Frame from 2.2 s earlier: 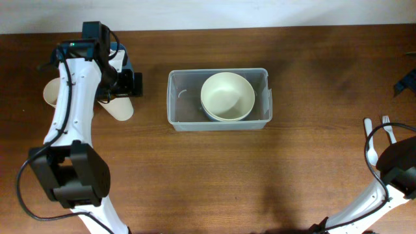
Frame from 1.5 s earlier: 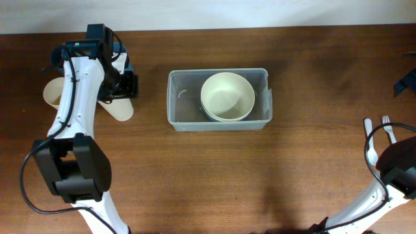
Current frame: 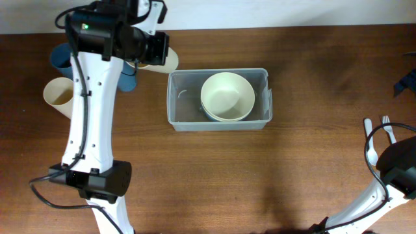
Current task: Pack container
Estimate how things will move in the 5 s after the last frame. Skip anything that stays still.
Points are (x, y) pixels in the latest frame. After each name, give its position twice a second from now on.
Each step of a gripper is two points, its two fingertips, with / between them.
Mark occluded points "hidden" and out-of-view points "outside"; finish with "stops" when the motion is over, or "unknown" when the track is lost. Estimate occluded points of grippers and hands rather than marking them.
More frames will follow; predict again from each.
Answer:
cream cup: (153, 57) (166, 71) (175, 84) (179, 87) (181, 85) stops
cream cup: (68, 101) (68, 101) (68, 101) (68, 101) (68, 101) (68, 101) (68, 101) (68, 101) (69, 102) (68, 107) (95, 77)
robot's left gripper: (164, 53)/(164, 53) (187, 68)/(187, 68) (186, 78)/(186, 78) (185, 73)/(191, 74) (172, 53)/(181, 55) (71, 46)/(84, 44) (61, 80)/(75, 77) (59, 97)/(71, 93) (68, 100)/(79, 97) (76, 101)/(76, 101) (62, 79)/(62, 79)

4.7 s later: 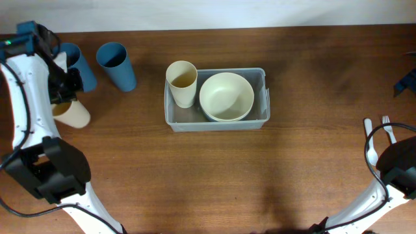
cream cup: (67, 109) (114, 56) (155, 31) (162, 61) (168, 72) (179, 73) (184, 75) (186, 78) (181, 77) stops
robot's left gripper: (76, 100)/(76, 100) (78, 59)/(78, 59) (159, 40)/(159, 40) (170, 63)/(170, 63) (170, 66)/(174, 66) (170, 47)/(177, 48) (100, 35)/(126, 34) (33, 63)/(57, 53) (36, 66)/(55, 54) (50, 72)/(66, 59) (57, 72)/(65, 65)

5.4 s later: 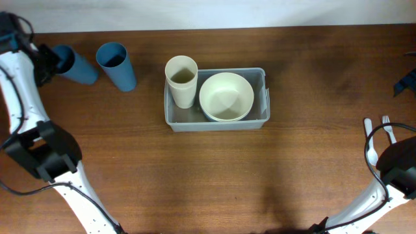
blue cup: (73, 64) (37, 47) (78, 38) (154, 40) (156, 62) (157, 85) (160, 97) (166, 94) (171, 95) (174, 101) (179, 105)
robot's left gripper: (55, 71)/(55, 71) outside (53, 25)/(53, 25) (137, 41)/(137, 41) (134, 45)/(134, 45) (133, 83)/(133, 83) (138, 96)/(138, 96) (144, 91)/(144, 91) (155, 89)/(155, 89) (154, 91)/(154, 91) (150, 88)/(156, 88)

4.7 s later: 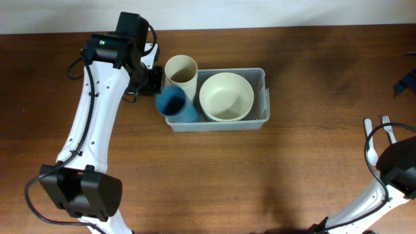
blue cup: hidden (116, 66) (116, 66) (116, 66) (116, 66) (117, 66) (121, 65) (131, 58) (144, 45) (159, 54) (167, 92)
robot's left gripper: (151, 90)/(155, 90) (150, 85)/(156, 85) (76, 46)/(88, 44) (88, 48)/(104, 42) (96, 62)/(112, 54) (96, 69)/(109, 59) (109, 70)/(112, 68) (91, 52)/(91, 52) (70, 23)/(70, 23) (145, 58)/(145, 58) (149, 90)/(149, 90)

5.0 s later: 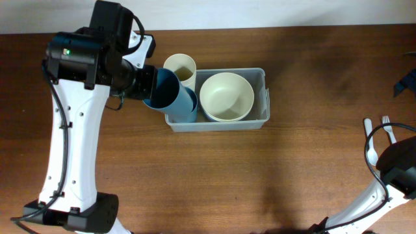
cream cup: (180, 77) (181, 77) (181, 77) (182, 76) (183, 73) (186, 72) stops
blue cup: (167, 92) (167, 88) (170, 90) (183, 101) (182, 99) (185, 98) stops
robot's left gripper: (149, 90)/(149, 90) (147, 83)/(147, 83) (146, 84)/(151, 85) (137, 68)/(163, 72) (32, 58)/(78, 50) (2, 80)/(40, 60) stops
robot's right gripper: (397, 96)/outside (397, 96)/outside (397, 96)/outside (397, 96)/outside (397, 96)/outside (401, 88)/outside (396, 87)/outside (379, 100)/(410, 111) (356, 133)/(383, 141) (362, 132)/(391, 136) (357, 137)/(386, 140)

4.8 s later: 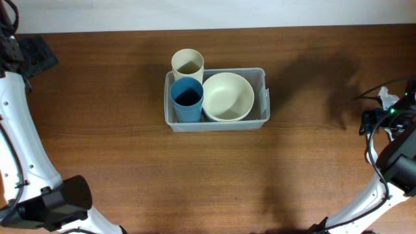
white plastic spoon: (370, 142) (370, 142) (370, 142) (370, 142) (365, 142) (368, 130) (371, 118) (318, 78) (276, 69) (265, 78) (259, 95)
robot's right gripper: (362, 134)/(391, 137) (351, 139)/(380, 141) (351, 141)/(381, 142) (357, 146)/(373, 147) (362, 147)/(369, 147) (365, 146)/(366, 147) (371, 121)/(371, 121) (321, 75)/(321, 75) (268, 74)/(268, 74) (263, 83)/(264, 83) (256, 94)/(262, 94)

